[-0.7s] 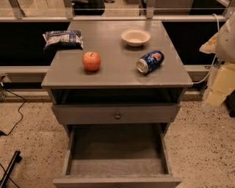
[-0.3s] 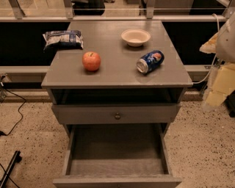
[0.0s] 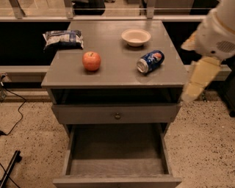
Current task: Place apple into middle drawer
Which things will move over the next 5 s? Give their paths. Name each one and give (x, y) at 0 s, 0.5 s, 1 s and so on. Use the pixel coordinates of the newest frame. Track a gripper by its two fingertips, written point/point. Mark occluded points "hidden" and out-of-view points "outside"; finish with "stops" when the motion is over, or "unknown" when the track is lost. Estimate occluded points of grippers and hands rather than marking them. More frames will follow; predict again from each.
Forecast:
red apple: (91, 61) (91, 61) (91, 61) (91, 61) (91, 61) (92, 61) (92, 61) (93, 60) (106, 68) (123, 87) (132, 109)
robot gripper with yellow fingers: (187, 99)/(182, 47) (144, 78)/(139, 34) (108, 64)/(108, 25) (94, 64)/(97, 30) (86, 67)/(91, 38) (84, 70)/(89, 46) (85, 69)/(88, 53) (86, 68)/(88, 52) (99, 78)/(100, 59) (117, 99)/(116, 78) (125, 121)/(125, 100)

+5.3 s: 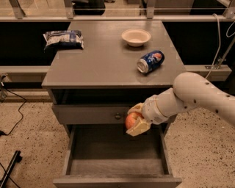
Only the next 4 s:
red apple: (134, 122) (132, 132) (128, 144) (125, 151) (124, 153) (122, 154) (122, 155) stops
robot gripper with yellow fingers: (128, 133)/(129, 112) (125, 142)/(127, 122) (121, 153)/(124, 135) (119, 160)/(121, 142) (117, 162)/(120, 144) (116, 163)/(118, 146) (116, 163)/(117, 146) (115, 163)/(117, 146) (114, 165)/(116, 145)

